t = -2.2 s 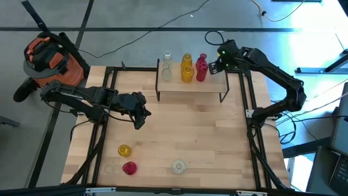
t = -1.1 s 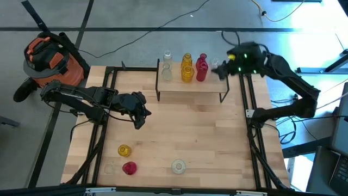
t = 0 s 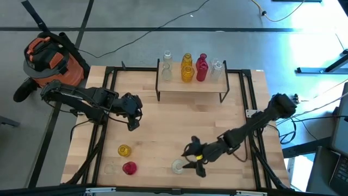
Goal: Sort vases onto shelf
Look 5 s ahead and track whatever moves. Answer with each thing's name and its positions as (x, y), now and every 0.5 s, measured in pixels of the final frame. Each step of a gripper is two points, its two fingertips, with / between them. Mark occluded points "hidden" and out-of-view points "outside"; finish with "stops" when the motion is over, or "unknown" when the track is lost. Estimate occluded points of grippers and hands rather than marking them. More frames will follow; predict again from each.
clear glass vase: (178, 167) (178, 167) (178, 166) (176, 162) (175, 147) (192, 115) (216, 89) (218, 87) (219, 84) (219, 81) (219, 80)
robot's right gripper: (183, 166)/(182, 157) (178, 171)/(177, 162) (177, 169)/(176, 160) (174, 165)/(174, 159) (174, 155)/(174, 149) (186, 116)/(188, 111) (214, 87)/(218, 85) (216, 84)/(220, 83) (217, 83)/(222, 82) (216, 80)/(222, 79) (215, 80)/(222, 78)

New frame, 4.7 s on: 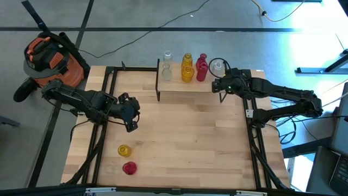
robot's left gripper: (140, 114)/(140, 114) (140, 114)/(140, 114) (140, 114)/(140, 114) (140, 114)/(140, 114) (140, 112)/(140, 112) (140, 112)/(140, 112) (140, 112)/(140, 112) (139, 118)/(139, 118) (122, 146)/(122, 146) (122, 145)/(122, 152) (124, 145)/(125, 153)
robot's right gripper: (217, 80)/(222, 79) (215, 79)/(223, 77) (216, 76)/(223, 75) (217, 88)/(222, 85) (219, 94)/(219, 94) (215, 92)/(215, 92) (217, 89)/(217, 89) (205, 99)/(205, 99) (189, 122)/(189, 122) (188, 135)/(188, 135) (191, 142)/(191, 142)

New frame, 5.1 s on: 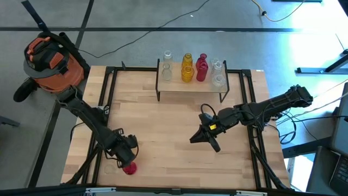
yellow glass vase: (125, 151) (120, 151) (115, 151) (113, 150) (114, 152) (115, 158) (116, 155) (123, 152) (134, 140) (146, 127) (158, 114)
robot's left gripper: (123, 146)/(125, 154) (116, 142)/(118, 149) (105, 140)/(104, 148) (109, 145)/(108, 152) (109, 145)/(108, 152) (113, 150)/(111, 157) (114, 148)/(110, 157) (123, 145)/(119, 155) (127, 137)/(126, 147) (142, 118)/(142, 127) (157, 110)/(154, 119)
robot's right gripper: (191, 142)/(191, 142) (191, 142)/(191, 142) (190, 141)/(190, 141) (191, 142)/(191, 142) (189, 139)/(189, 139) (189, 137)/(189, 137) (188, 136)/(188, 136) (187, 133)/(187, 133) (185, 124)/(185, 124) (183, 116)/(183, 116) (181, 107)/(181, 102)

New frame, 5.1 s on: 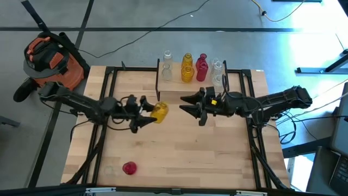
yellow glass vase: (159, 112) (182, 111) (183, 106) (183, 110) (183, 113) (182, 115) (181, 116) (180, 116) (180, 114) (183, 111) (188, 98)
robot's left gripper: (160, 110)/(157, 119) (183, 107)/(182, 116) (184, 102)/(184, 111) (184, 109)/(184, 118) (182, 111)/(183, 120) (181, 112)/(182, 121) (180, 114)/(181, 123) (179, 115)/(180, 124) (179, 112)/(180, 121) (179, 109)/(180, 119) (175, 101)/(176, 110)
robot's right gripper: (181, 106)/(181, 100) (180, 102)/(181, 94) (180, 106)/(180, 97) (180, 112)/(179, 103) (180, 110)/(181, 101) (177, 114)/(177, 107) (175, 116)/(175, 111) (175, 113)/(175, 110) (177, 109)/(178, 106) (179, 111)/(179, 108) (186, 90)/(188, 88)

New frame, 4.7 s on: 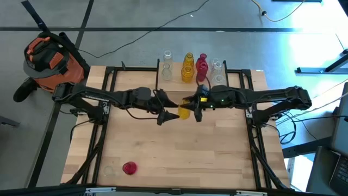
yellow glass vase: (184, 109) (190, 91) (189, 88) (189, 86) (188, 86) stops
robot's left gripper: (179, 107)/(180, 117) (173, 97)/(174, 106) stops
robot's right gripper: (181, 104)/(182, 101) (188, 85)/(191, 83) (188, 84)/(190, 82) (186, 79)/(189, 78) (185, 80)/(190, 77) (183, 80)/(190, 76) (185, 75)/(191, 72) (194, 83)/(196, 82) (197, 83)/(197, 83) (196, 82)/(196, 82) (195, 81)/(195, 81)

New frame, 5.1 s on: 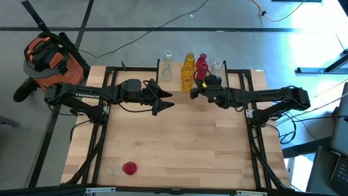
red glass vase: (129, 168) (129, 168) (129, 168) (129, 168) (129, 168) (144, 152) (162, 133) (179, 114) stops
robot's left gripper: (173, 96)/(174, 104) (170, 104)/(171, 112) (139, 147)/(135, 156) (131, 158)/(129, 170) (129, 158)/(129, 168) (142, 148)/(141, 149) (171, 121)/(171, 122) (173, 112)/(174, 113) stops
robot's right gripper: (195, 79)/(195, 79) (208, 80)/(208, 80) (198, 115)/(198, 115) (195, 120)/(195, 120) (195, 123)/(195, 123) (194, 122)/(194, 122) (192, 125)/(192, 123) (185, 130)/(185, 116) (173, 125)/(176, 112) (173, 118)/(177, 107) (173, 117)/(174, 114)

